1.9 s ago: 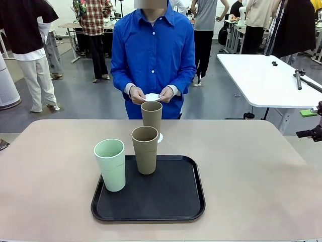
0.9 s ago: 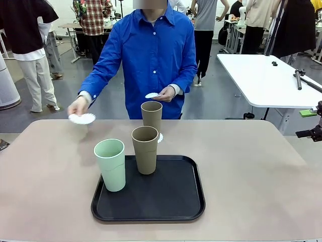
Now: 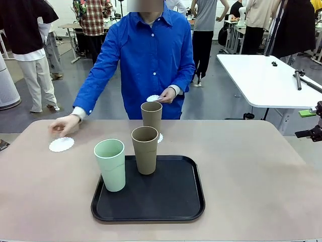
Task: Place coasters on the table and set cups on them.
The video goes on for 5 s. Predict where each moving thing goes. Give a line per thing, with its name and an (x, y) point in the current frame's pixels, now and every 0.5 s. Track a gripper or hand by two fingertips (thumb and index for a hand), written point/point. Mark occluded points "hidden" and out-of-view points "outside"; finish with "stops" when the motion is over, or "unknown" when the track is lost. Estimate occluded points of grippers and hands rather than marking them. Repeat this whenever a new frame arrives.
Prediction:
white scalloped coaster: (155, 98) (150, 100) (145, 102) (144, 103) (147, 102) (151, 101) stops
hand on the left: (61, 136)/(52, 134) (147, 97)/(143, 105) (142, 103)/(140, 106) (141, 104)/(140, 107) (143, 103)/(142, 106) (147, 101)/(145, 104) stops
hand on the right: (159, 97)/(155, 101) (154, 99)/(154, 102) (150, 101)/(151, 104) (148, 101)/(150, 104) (151, 101)/(152, 104) (154, 100)/(156, 103) (157, 99)/(159, 102) (155, 97)/(158, 101) (155, 97)/(158, 101) (156, 97)/(158, 101) (157, 98)/(159, 102)
robot's left gripper: outside outside outside (1, 104)/(3, 103) (36, 118)/(38, 109) (51, 136)/(54, 123) (51, 136)/(54, 123) (72, 125)/(75, 111) (73, 136)/(83, 122) (70, 145)/(83, 133) (72, 158)/(85, 144)

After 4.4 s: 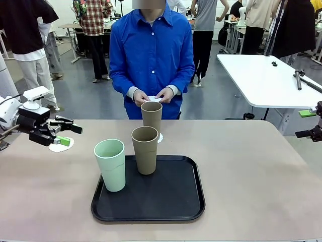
robot's left gripper: (70, 143)/(82, 131) (71, 156)/(84, 142) (78, 167)/(91, 152) (79, 168)/(91, 153) (80, 166)/(93, 151) (89, 169)/(102, 154) (96, 173)/(109, 158) (100, 175)/(113, 161) (105, 179)/(119, 165) (112, 180)/(124, 169) (115, 178)/(122, 172)

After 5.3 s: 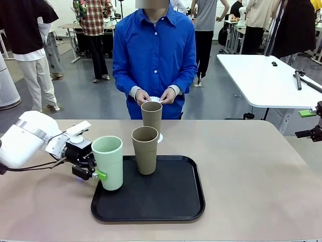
light green cup: (108, 162) (92, 118) (80, 110) (69, 102) (50, 97) (38, 98) (36, 100) (38, 101) (45, 108) (50, 116) (53, 120)
robot's left gripper: (107, 178)/(122, 165) (94, 134)/(106, 123) (91, 116)/(102, 105) (84, 116)/(95, 106) (50, 108)/(58, 100) (42, 110)/(47, 102) (43, 110)/(48, 102) (44, 111)/(50, 103) (50, 117)/(55, 110) (54, 125)/(59, 118) (57, 130)/(62, 122)

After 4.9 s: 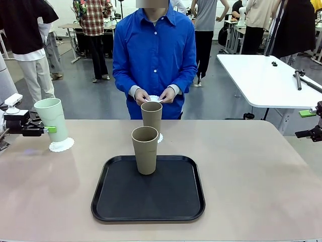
light green cup: (52, 119) (53, 124) (53, 126) (53, 127) stops
robot's left gripper: (57, 130)/(62, 121) (58, 133)/(63, 125) (57, 135)/(63, 126) (57, 137)/(63, 128) (57, 137)/(63, 128) (58, 139)/(65, 129) (56, 141)/(64, 130) (55, 141)/(64, 130) (53, 141)/(63, 130) stops

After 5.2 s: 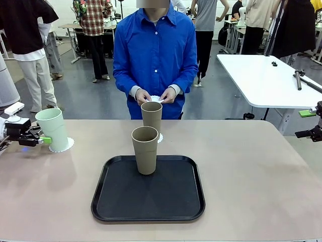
robot's left gripper: (52, 140)/(61, 129) (45, 142)/(55, 131) (28, 129)/(34, 119) (18, 115)/(18, 106) (13, 115)/(13, 108) (13, 118)/(11, 107) (12, 118)/(11, 107) (13, 118)/(12, 107) (1, 130)/outside (1, 135)/outside outside

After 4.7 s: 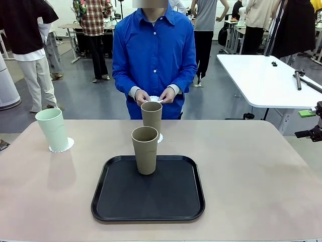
white scalloped coaster: (154, 99) (154, 100) (156, 99) (158, 99) (167, 102) (200, 118) (233, 135) (246, 142) stops
hand on the left: (150, 100)/(147, 102) (150, 100)/(148, 103) (151, 100)/(148, 102) (151, 99)/(149, 102) (151, 99)/(149, 102) (150, 100)/(147, 103) (149, 101)/(146, 104) (147, 102)/(145, 106) (144, 103)/(145, 108) (142, 104)/(144, 110) (142, 106)/(144, 111)
hand on the right: (159, 99)/(160, 102) (159, 99)/(161, 102) (162, 98)/(161, 102) (164, 98)/(162, 102) (172, 100)/(168, 104) (199, 113)/(201, 115) (227, 127)/(234, 127) (212, 124)/(217, 126) (168, 111)/(167, 117) (142, 103)/(137, 112) (142, 105)/(137, 114)

